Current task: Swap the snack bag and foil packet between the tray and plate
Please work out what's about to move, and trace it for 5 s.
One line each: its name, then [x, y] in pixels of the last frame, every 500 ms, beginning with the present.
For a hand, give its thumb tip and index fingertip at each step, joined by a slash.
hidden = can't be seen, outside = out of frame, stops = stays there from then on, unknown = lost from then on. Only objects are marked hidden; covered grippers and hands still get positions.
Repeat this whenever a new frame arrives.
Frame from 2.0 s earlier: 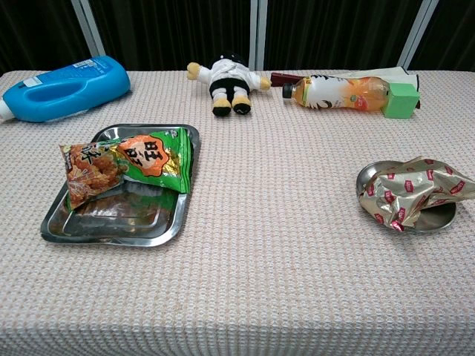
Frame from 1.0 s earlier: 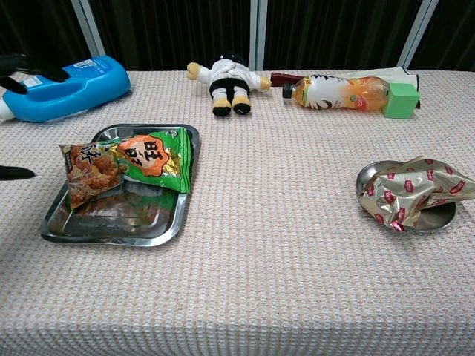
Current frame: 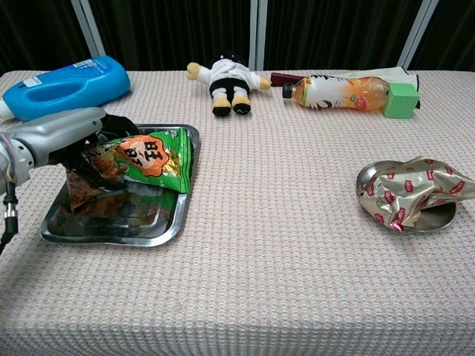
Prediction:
green and orange snack bag: [127, 165] [135, 151] [206, 85] [247, 86] [267, 114] [271, 124] stops
gold foil packet with red logos: [414, 191] [414, 191] [414, 191] [414, 191] [414, 191] [414, 191] [414, 191] [414, 191] [417, 197] [395, 180] [308, 175]
left robot hand: [124, 185]/[141, 139] [141, 164]/[149, 125] [213, 99]/[227, 56] [252, 100]/[261, 62] [251, 100]/[269, 46] [146, 86]/[166, 23] outside outside outside outside outside
right robot hand: outside outside outside outside outside outside [474, 171]/[447, 100] [439, 220]/[375, 142] [423, 228]/[376, 178] [405, 198]/[362, 153] [316, 185]/[275, 137]

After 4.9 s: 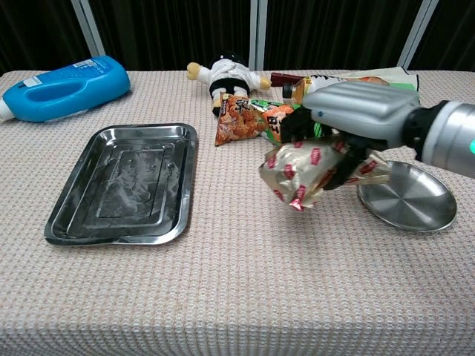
green and orange snack bag: [271, 125] [271, 125] [271, 125] [271, 125] [282, 105] [352, 75] [409, 114] [406, 166] [405, 176] stops
gold foil packet with red logos: [321, 169] [255, 201] stops
left robot hand: outside outside outside outside outside outside outside outside outside [63, 168]/[105, 67] [199, 186]/[256, 90]
right robot hand: [325, 188]/[284, 144] [280, 174]/[237, 111] [284, 125]/[244, 55] [274, 150]/[248, 97] [284, 121]/[270, 83] [355, 90]/[347, 55] [428, 131]/[412, 90] [423, 177]/[384, 128] outside outside outside

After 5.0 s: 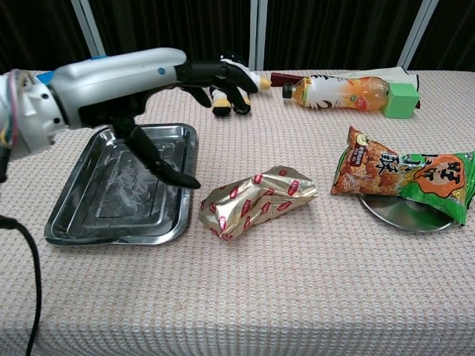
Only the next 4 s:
gold foil packet with red logos: [255, 201] [255, 201] [257, 205] [251, 214] [246, 214] [227, 168] [120, 142] [132, 162] [132, 162]
left robot hand: [199, 186]/[256, 90] [242, 207]/[293, 125] [258, 228]/[299, 154] [260, 232]/[296, 169] [266, 217]/[283, 180] [247, 171]/[264, 131] [138, 140]/[151, 107] [85, 133]/[109, 51] outside

